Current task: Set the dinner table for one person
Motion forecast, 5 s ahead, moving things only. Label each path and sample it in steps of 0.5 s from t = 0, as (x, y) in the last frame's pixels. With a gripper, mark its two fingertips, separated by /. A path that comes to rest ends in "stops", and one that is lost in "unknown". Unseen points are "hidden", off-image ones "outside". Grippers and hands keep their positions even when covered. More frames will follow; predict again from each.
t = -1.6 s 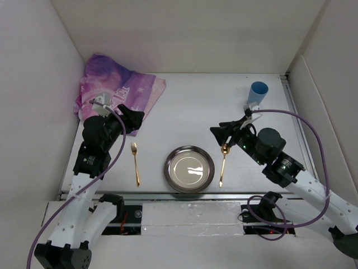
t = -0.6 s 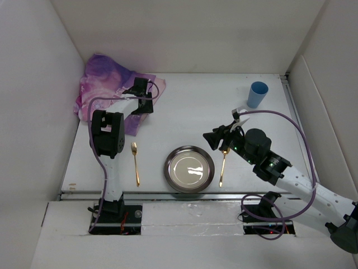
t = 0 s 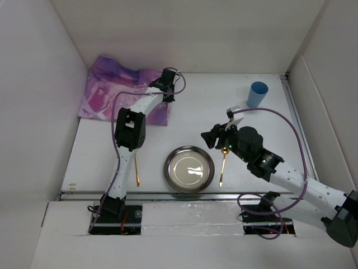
purple Elsa cloth placemat: (128, 94) (138, 97) (147, 100) (152, 101) (152, 100) (154, 98) (166, 98) (172, 99) stops
robot's left gripper: (168, 100)/(170, 100) (190, 98)/(202, 98) (111, 112)/(115, 107) (106, 143)/(107, 133) (112, 132)/(112, 123) (117, 101)/(117, 100) (122, 115)/(131, 107) (149, 108)/(157, 105) (150, 107)/(157, 106) (152, 106)/(160, 106) (155, 108)/(157, 108)
robot's right gripper: (202, 132)/(211, 129) (209, 127)/(209, 127) (199, 123)/(204, 123) (198, 126)/(204, 127) (195, 128)/(200, 129) (204, 115)/(204, 115) (220, 115)/(220, 115) (223, 115)/(223, 115) stops

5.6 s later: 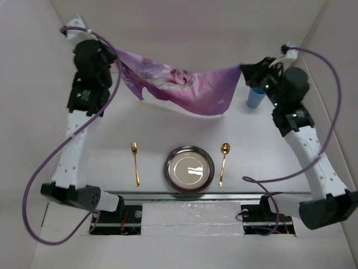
purple Elsa cloth placemat: (180, 85) (177, 86) (177, 87) (183, 61) (186, 99) (187, 104) (188, 106) (190, 111) stops
robot's left gripper: (101, 45)/(103, 44) (84, 33)/(86, 32) (114, 40)/(115, 40) (117, 56)/(119, 55) (129, 108)/(131, 107) (129, 118)/(131, 118) (127, 126)/(129, 125) (120, 121)/(129, 118) (131, 118)/(133, 117) (134, 137)/(142, 131) (139, 141)/(147, 134)
robot's right gripper: (242, 64)/(242, 64) (279, 41)/(279, 41) (242, 43)/(242, 43) (250, 61)/(250, 61) (240, 113)/(240, 113) (243, 122)/(243, 122) (247, 127)/(247, 127) (253, 123)/(257, 125) (207, 139)/(207, 139) (215, 135)/(222, 135) (210, 134)/(216, 134)

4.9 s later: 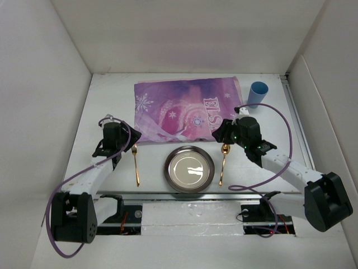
metal-rimmed plate: (189, 169) (189, 169) (189, 169) (189, 169) (189, 169) (189, 169) (184, 158) (179, 120) (181, 107) (181, 109) (181, 110)
robot's left gripper: (133, 140)/(140, 133) (141, 138)/(147, 133) (143, 141)/(145, 140) (138, 139)/(140, 138) (137, 119)/(145, 113) (134, 108)/(135, 108) (131, 111)/(133, 111) (129, 114)/(134, 113) (131, 114)/(136, 113) stops
robot's right gripper: (212, 133)/(219, 133) (210, 132)/(217, 132) (210, 133)/(217, 132) (214, 136)/(216, 136) (212, 162)/(218, 161) (204, 167)/(207, 167) (203, 158)/(203, 158) (196, 105)/(196, 105) (196, 104)/(196, 104) (196, 108)/(196, 108) (195, 105)/(200, 108)

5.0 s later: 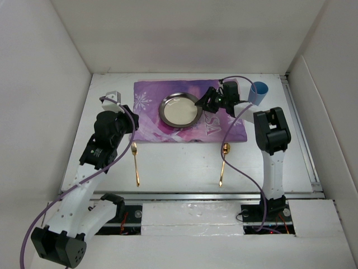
gold fork: (136, 163) (136, 163) (136, 163) (136, 163) (136, 163) (138, 163) (140, 144) (151, 117) (150, 114) stops
robot's left gripper: (131, 116)/(137, 115) (135, 137)/(138, 137) (135, 147)/(140, 147) (130, 134)/(136, 132) (130, 160)/(137, 156) (135, 160)/(137, 159) (136, 147)/(137, 146) (151, 105)/(153, 105) (150, 106)/(152, 106) (149, 112)/(150, 112) (146, 110)/(153, 110)
robot's right gripper: (196, 104)/(201, 108) (213, 101)/(221, 103) (219, 113)/(227, 114) (217, 113)/(224, 114) (221, 108)/(228, 108) (221, 110)/(229, 110) (224, 109)/(232, 110) (222, 111)/(230, 111) (220, 113)/(227, 113) (217, 115)/(224, 115) (214, 117)/(222, 117)

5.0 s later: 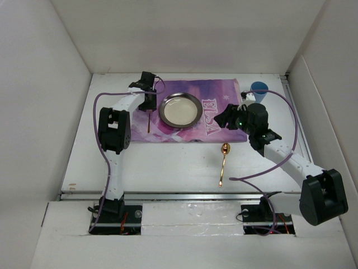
gold spoon: (223, 163) (223, 163) (223, 163) (222, 162) (214, 159) (208, 160) (206, 166) (210, 156) (219, 129) (208, 111) (212, 108)
robot's left gripper: (146, 110)/(153, 110) (153, 95)/(155, 95) (146, 117)/(152, 118) (147, 125)/(153, 126) stops
robot's right gripper: (214, 117)/(222, 117) (219, 124)/(219, 124) (221, 158)/(227, 160) (218, 164)/(223, 165) (210, 160)/(215, 161) (207, 165)/(207, 165) (207, 163)/(210, 163) (208, 164)/(208, 164) (220, 125)/(220, 125) (209, 105)/(209, 105) (213, 104)/(213, 104)

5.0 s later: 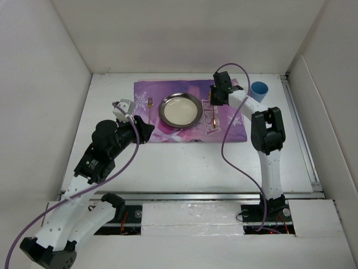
blue plastic cup: (257, 94) (257, 94) (257, 94) (257, 94) (257, 94) (257, 94) (259, 80) (245, 67) (232, 78) (229, 83) (228, 85)
robot's right gripper: (213, 104)/(213, 104) (211, 106)/(211, 106) (209, 105)/(215, 106) (250, 70)/(251, 70) (248, 85)/(255, 86) (249, 87)/(255, 87) (257, 81)/(257, 81) (237, 57)/(237, 57) (226, 72)/(226, 72) (224, 77)/(224, 77) (222, 79)/(227, 78)

